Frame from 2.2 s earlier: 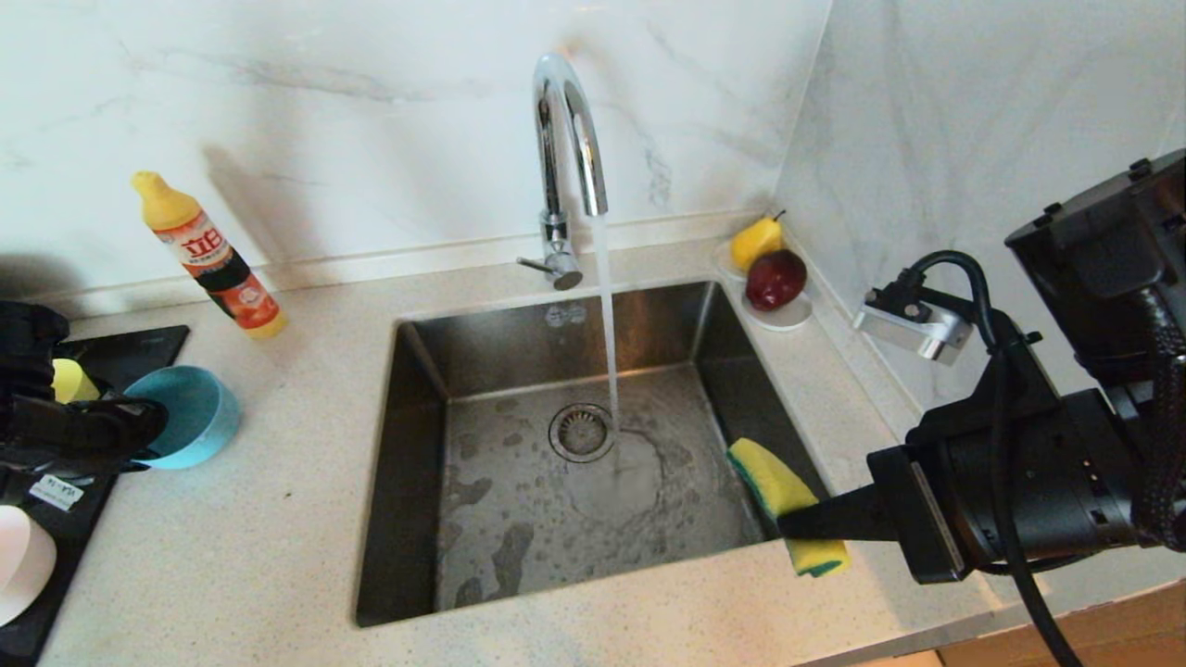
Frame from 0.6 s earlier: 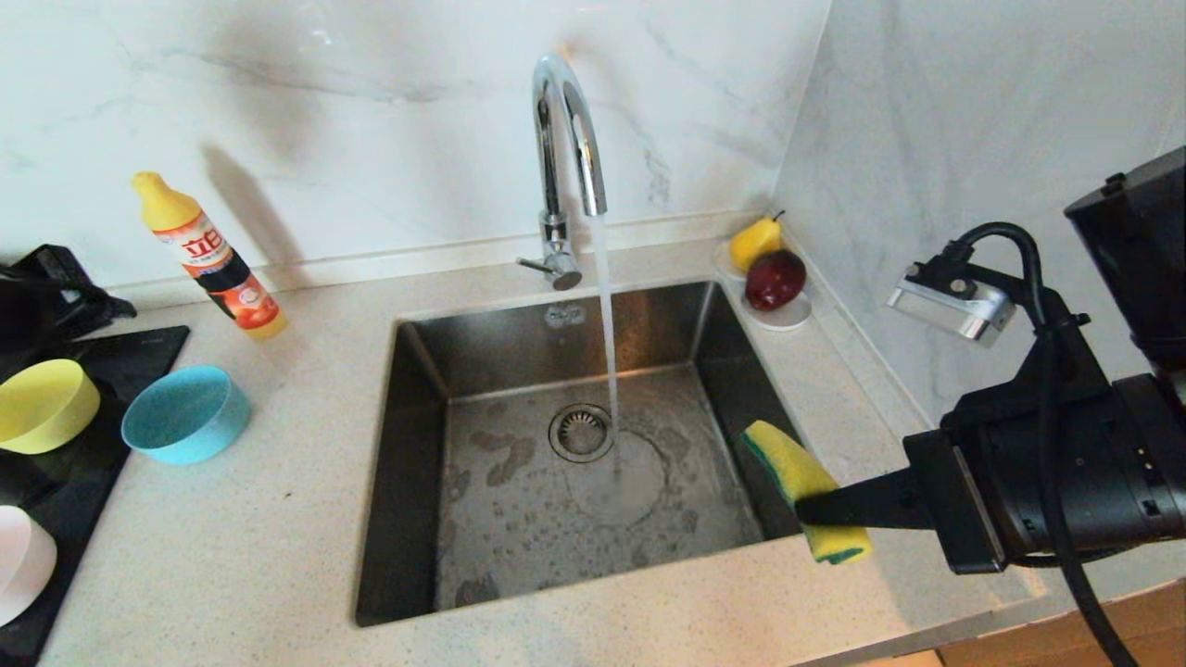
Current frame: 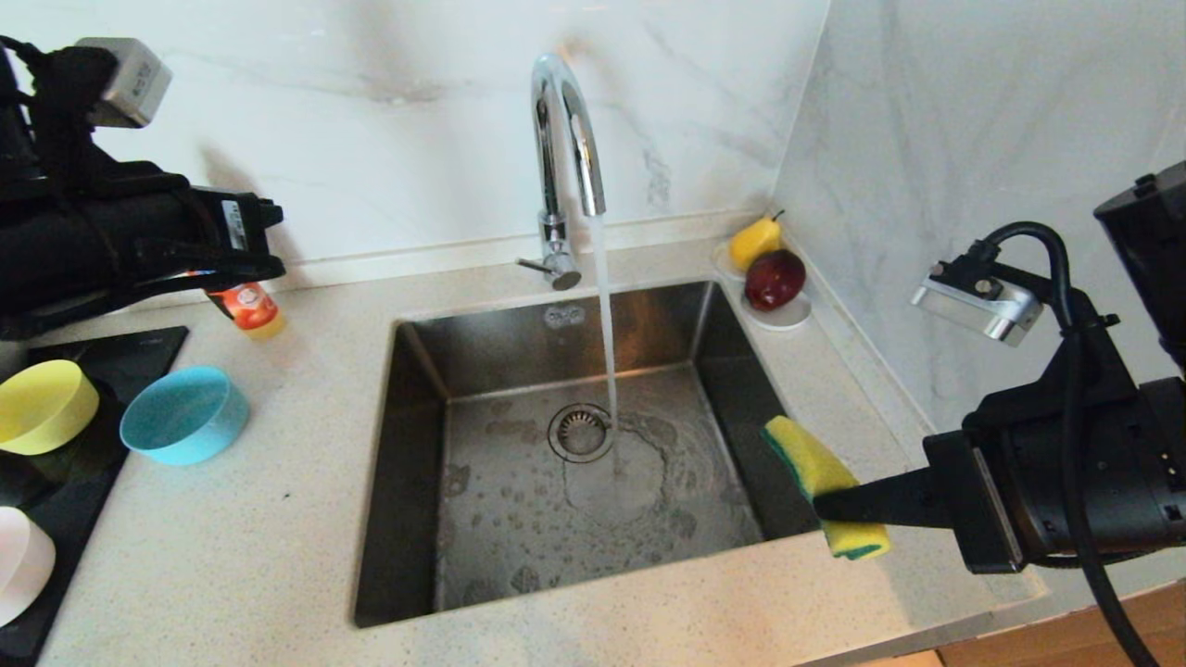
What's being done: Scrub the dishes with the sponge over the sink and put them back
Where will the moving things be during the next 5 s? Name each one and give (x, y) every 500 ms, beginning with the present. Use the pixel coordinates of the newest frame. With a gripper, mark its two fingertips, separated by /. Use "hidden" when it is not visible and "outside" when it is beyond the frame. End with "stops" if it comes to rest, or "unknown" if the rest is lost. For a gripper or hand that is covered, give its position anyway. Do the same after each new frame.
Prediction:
yellow and green sponge: (825, 487) (817, 494) (819, 508) (822, 520) (825, 521) (829, 515) (837, 510) (870, 510) (904, 544) (901, 550) (892, 552)
robot's left gripper: (268, 211)/(270, 211) outside outside outside outside stops
robot's right gripper: (811, 523)/(813, 523) (806, 526)/(807, 526) (807, 542)/(809, 542) (811, 556)/(813, 555) (814, 553)/(816, 553) (820, 554)/(821, 554) (826, 550)/(828, 549) (861, 542)/(863, 542) (903, 576)/(905, 575) (892, 600)/(893, 599) (879, 588)/(881, 586)

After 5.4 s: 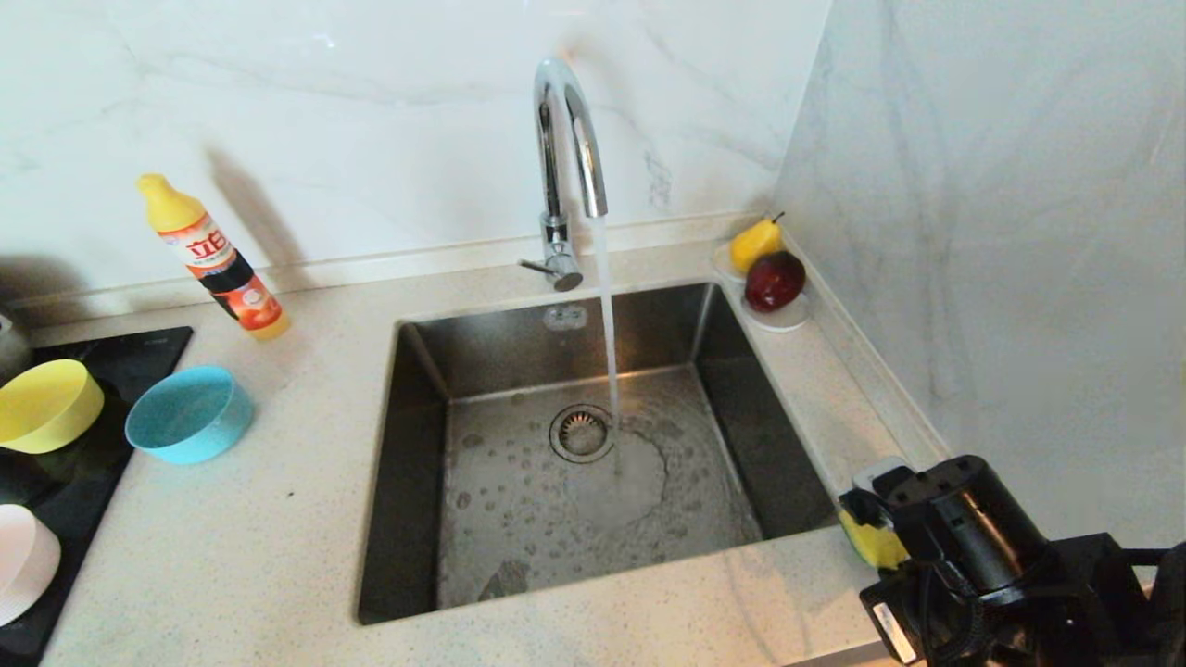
yellow and green sponge: (886, 554) (884, 538) (885, 521) (889, 509) stops
robot's right gripper: (880, 581)/(881, 580) (880, 559)/(881, 558) (876, 540)/(878, 540) (880, 531)/(882, 530) (868, 537)/(894, 527) (848, 544)/(912, 519) (842, 533)/(897, 510) (864, 483)/(866, 483) (939, 527)/(940, 526) (1083, 600)/(1084, 597) outside

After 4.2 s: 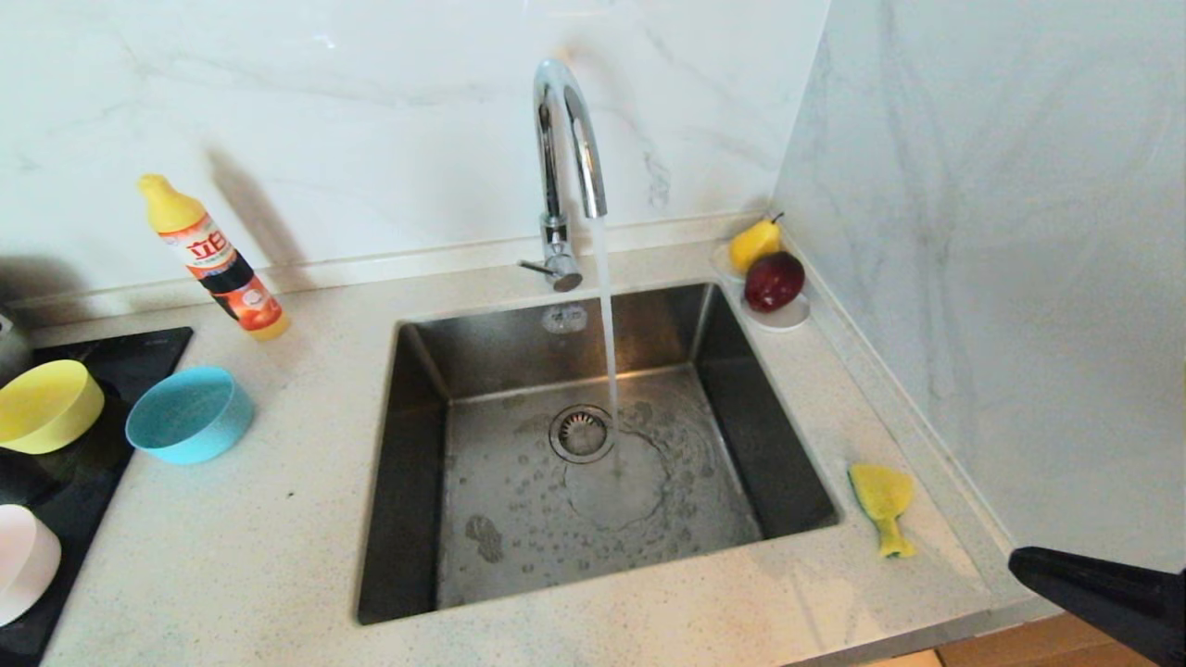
robot's left gripper: outside outside outside outside outside outside outside outside (352, 370)/(353, 370) (476, 367)/(477, 366) (509, 350)/(509, 349)
robot's right gripper: (1002, 571)/(1002, 568) (1120, 634)/(1121, 632) outside outside outside stops

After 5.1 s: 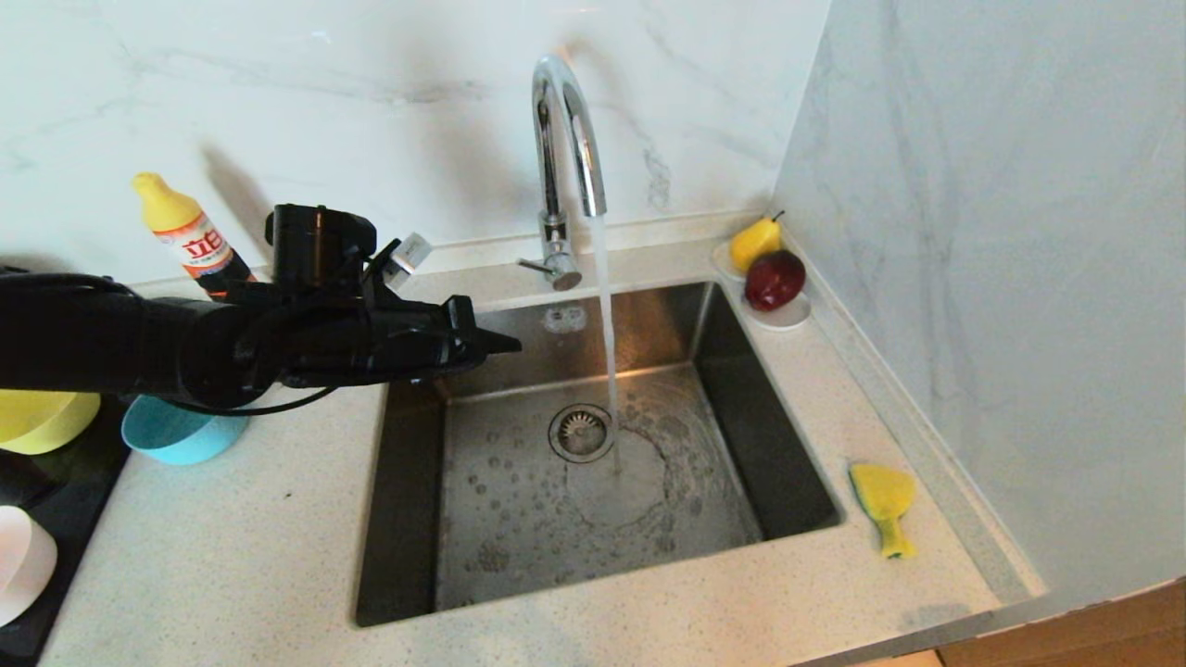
robot's left gripper: (512, 344)/(513, 344) (529, 322)/(530, 321) (532, 295)/(532, 294) (528, 280)/(528, 279) (515, 270)/(516, 270) (515, 287)/(516, 287) (519, 274)/(519, 273) (532, 265)/(533, 265) stops

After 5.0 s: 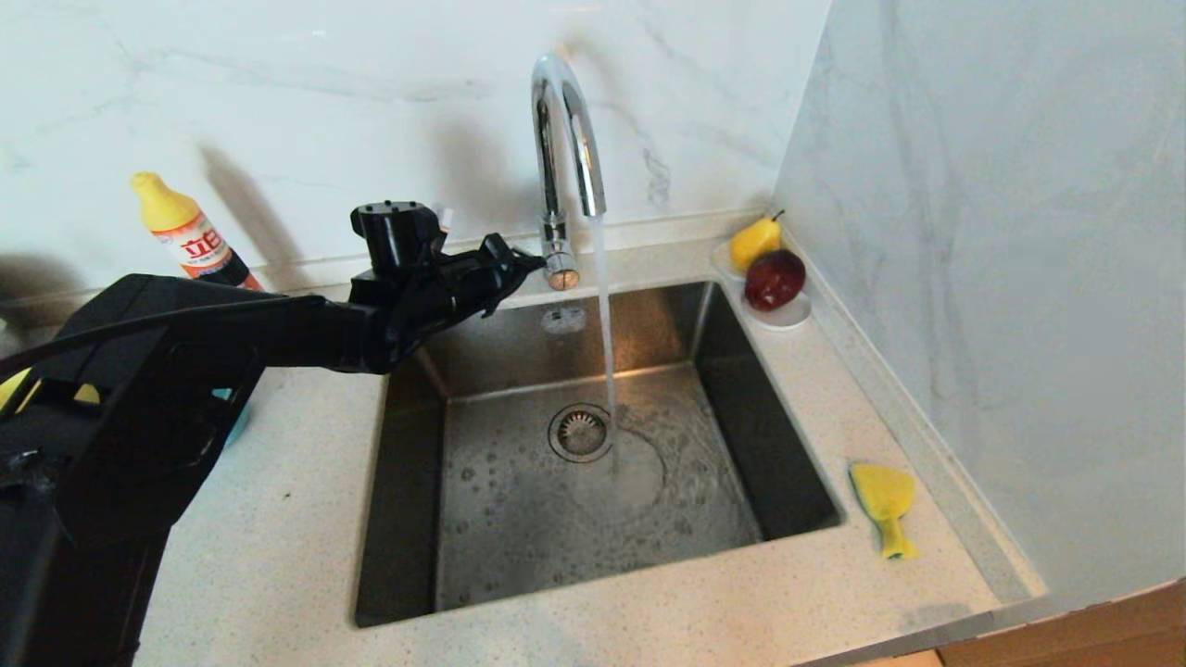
robot's left gripper: (531, 260)/(532, 259) (518, 249)/(519, 248) (507, 240)/(508, 239) (423, 218)/(423, 217) (158, 290)/(160, 289) outside outside outside outside outside outside

